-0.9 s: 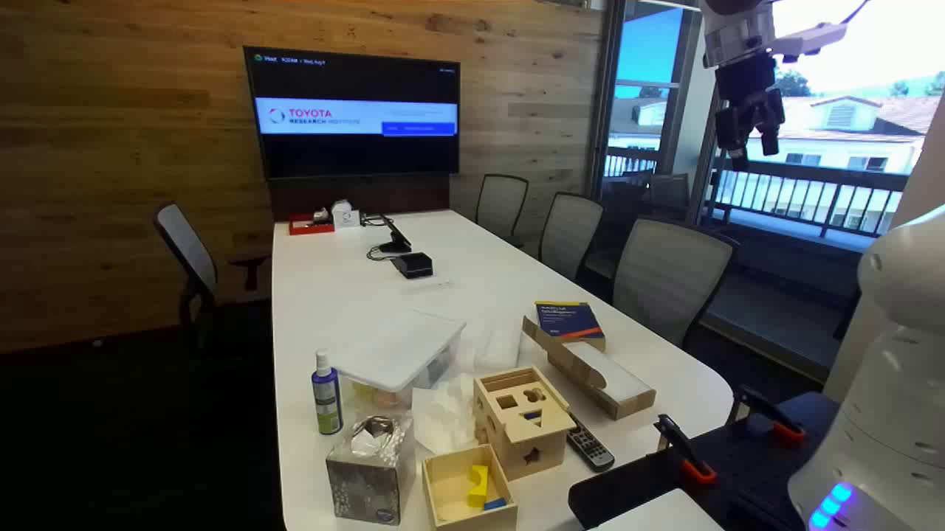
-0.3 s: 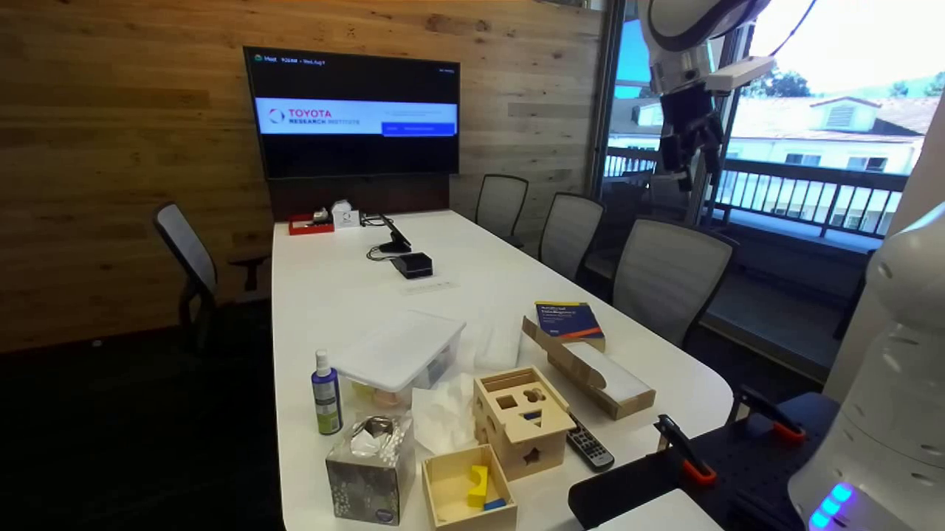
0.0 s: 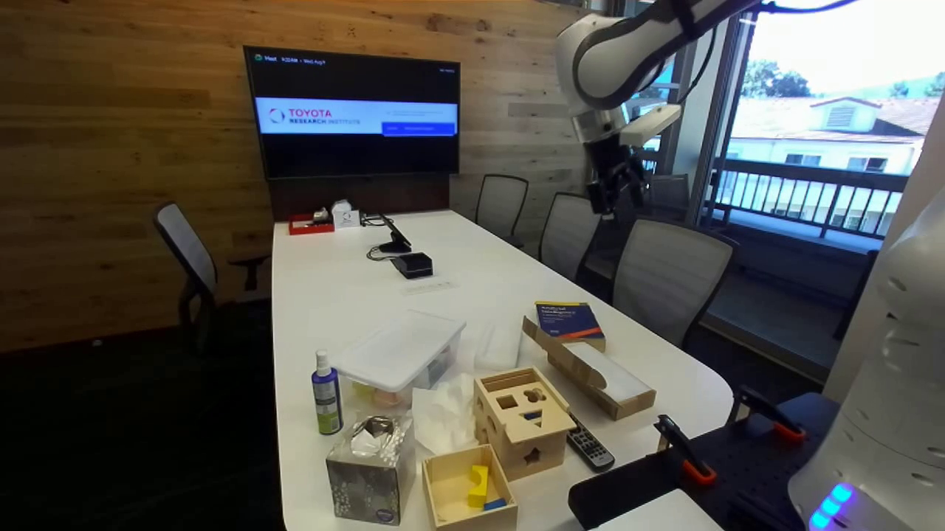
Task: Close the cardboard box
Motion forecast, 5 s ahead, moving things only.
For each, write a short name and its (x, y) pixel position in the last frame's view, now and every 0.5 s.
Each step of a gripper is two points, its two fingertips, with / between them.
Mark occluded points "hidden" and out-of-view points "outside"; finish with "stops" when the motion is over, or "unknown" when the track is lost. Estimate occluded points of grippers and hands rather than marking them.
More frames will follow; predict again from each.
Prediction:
brown cardboard box: (594, 373) (594, 373) (594, 373) (594, 373) (594, 373) (595, 373) (596, 372) (616, 371) (605, 366) (594, 360) (586, 354)
blue paperback book: (569, 324) (569, 324) (569, 324) (569, 324) (569, 324) (569, 324) (569, 324) (568, 324) (559, 321) (550, 317) (543, 314)
gripper: (637, 208)/(615, 229) (582, 274)/(556, 299) (593, 323)/(562, 348) (587, 341)/(557, 362) (568, 348)/(553, 360) (559, 356)/(557, 358) (562, 349)/(561, 349) (575, 356)/(573, 357) (584, 341)/(583, 342) (562, 336)/(561, 336) (547, 335)/(546, 336)

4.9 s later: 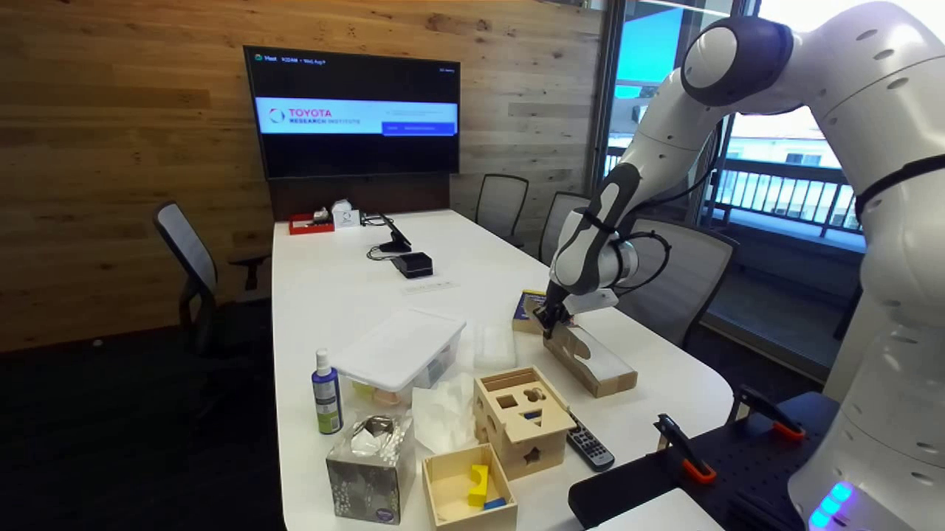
brown cardboard box: (586, 355) (584, 350) (585, 347) (591, 349) (592, 356) (603, 375) (607, 385) stops
gripper: (549, 336)/(547, 337) (555, 330)/(554, 330) (575, 325)/(574, 325) (594, 333)/(592, 333) (597, 341)/(596, 341) (621, 361)/(608, 366) (639, 362)/(610, 376) (638, 369)/(608, 385) (637, 368)/(608, 385) (633, 354)/(606, 372) (635, 286)/(609, 307)

